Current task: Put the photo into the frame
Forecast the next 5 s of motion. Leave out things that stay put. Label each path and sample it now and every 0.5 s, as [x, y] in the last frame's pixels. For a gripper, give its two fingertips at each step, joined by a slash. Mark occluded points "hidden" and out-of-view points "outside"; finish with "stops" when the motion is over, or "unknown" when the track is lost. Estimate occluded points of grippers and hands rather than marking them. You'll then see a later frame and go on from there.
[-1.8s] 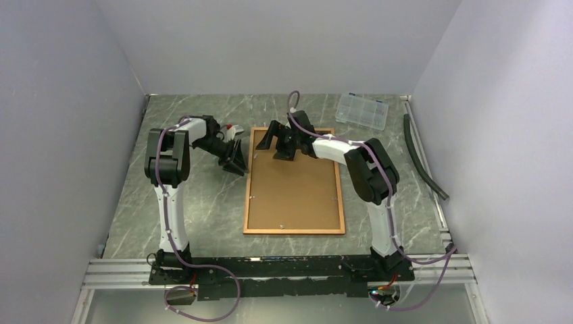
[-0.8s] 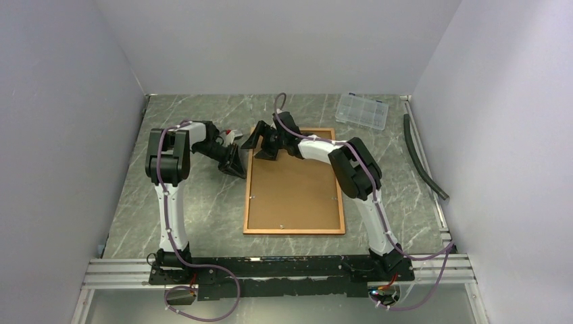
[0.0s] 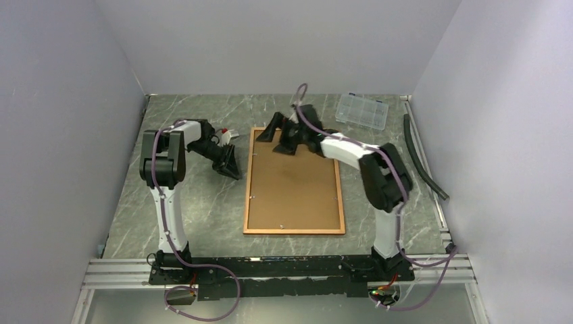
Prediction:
wooden picture frame with sunset photo: [294, 180] [294, 180] [293, 179] [284, 180] [282, 180] [283, 180] [284, 181] [290, 181] [294, 182] stops
robot's left gripper: [239, 178]/[241, 177] [239, 194]/[242, 194] [243, 200]/[246, 201] [255, 218]/[259, 220] [238, 163]/[243, 165] [213, 143]/[219, 143] [223, 161]/[227, 160] [229, 194]/[232, 194] [230, 174]/[233, 173] [236, 172]/[238, 171] [238, 172]/[238, 172]
robot's right gripper: [258, 139]/[274, 149] [327, 140]/[344, 153] [314, 137]/[330, 149] [279, 126]/[297, 134] [313, 129]/[332, 140] [323, 186]/[341, 200] [324, 186]/[342, 201] [338, 159]/[356, 175] [315, 141]/[334, 154] [257, 146]/[274, 154] [240, 155]/[256, 162]

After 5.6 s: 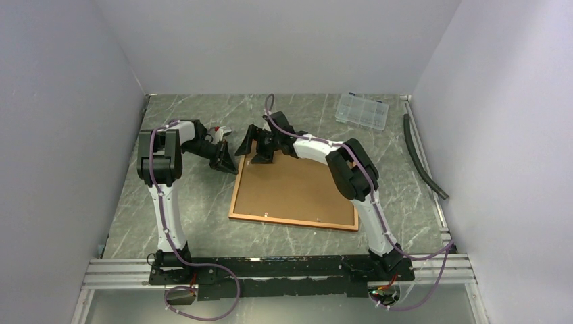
wooden picture frame with sunset photo: [296, 183] [296, 183] [296, 183] [296, 183] [296, 183] [296, 183] [296, 183] [296, 183] [296, 183] [292, 182] [285, 182]
robot's left gripper: [239, 173]/[239, 173] [238, 173]/[238, 173] [238, 173]/[238, 173] [238, 173]/[238, 173] [233, 174]/[235, 173] [211, 164]/[218, 161] [191, 172]/[202, 168] [188, 174]/[200, 172] [189, 175]/[202, 174] [189, 176]/[201, 176] [191, 180]/[203, 198]
robot's right gripper: [236, 155]/[251, 162] [233, 156]/[247, 163] [232, 155]/[246, 163] [232, 155]/[246, 163] [242, 155]/[258, 158] [270, 213]/[283, 203] [281, 223]/[292, 212] [281, 225]/[290, 215] [282, 223]/[291, 214] [278, 217]/[281, 213] [249, 202]/[253, 198]

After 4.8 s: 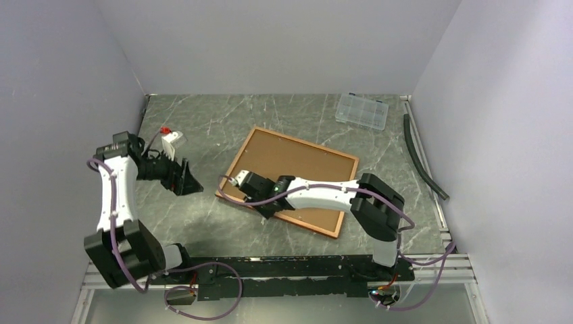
wooden picture frame with sunset photo: [289, 181] [279, 184] [274, 189] [274, 190] [273, 188] [272, 185] [268, 185] [267, 178] [273, 161] [282, 143] [282, 153]
robot's left gripper: [191, 178]/[203, 188] [190, 173]/[201, 198] [199, 167]/[202, 191] [213, 174]/[211, 195] [216, 176]/[214, 182] [214, 174]/[213, 178] [210, 172]/[210, 177] [209, 171]/[209, 176] [201, 134]/[210, 163] [192, 118]/[209, 141] [187, 138]/[204, 150]
robot's right gripper: [265, 212]/[268, 208] [246, 202]/[249, 199] [241, 206]/[245, 203] [239, 206]/[243, 203] [240, 203]/[243, 200] [241, 194]/[258, 172] [262, 209]/[272, 182] [258, 191]/[263, 181] [257, 160]/[262, 154] [278, 116]/[284, 115] [301, 128]/[306, 129]

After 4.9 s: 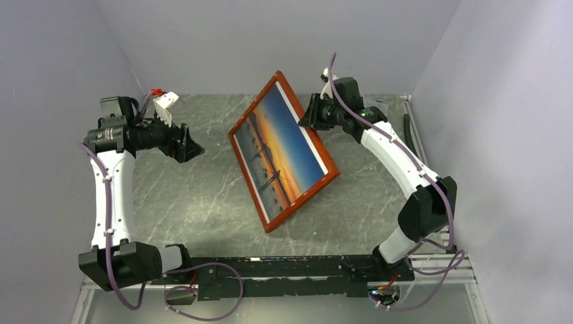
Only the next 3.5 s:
wooden picture frame with sunset photo: [283, 151] [275, 168] [272, 180] stops
robot's left gripper: [188, 136]/[204, 149] [187, 150]/[203, 161] [187, 158]/[204, 163] [186, 162]/[205, 163] [190, 168]/[209, 168] [185, 161]/[205, 162] stops
robot's right gripper: [300, 124]/[305, 125] [305, 161]/[310, 162] [305, 163]/[324, 167] [347, 146]/[371, 156] [386, 152]/[408, 166] [384, 159]/[407, 172] [383, 160]/[406, 172] [373, 157]/[397, 165]

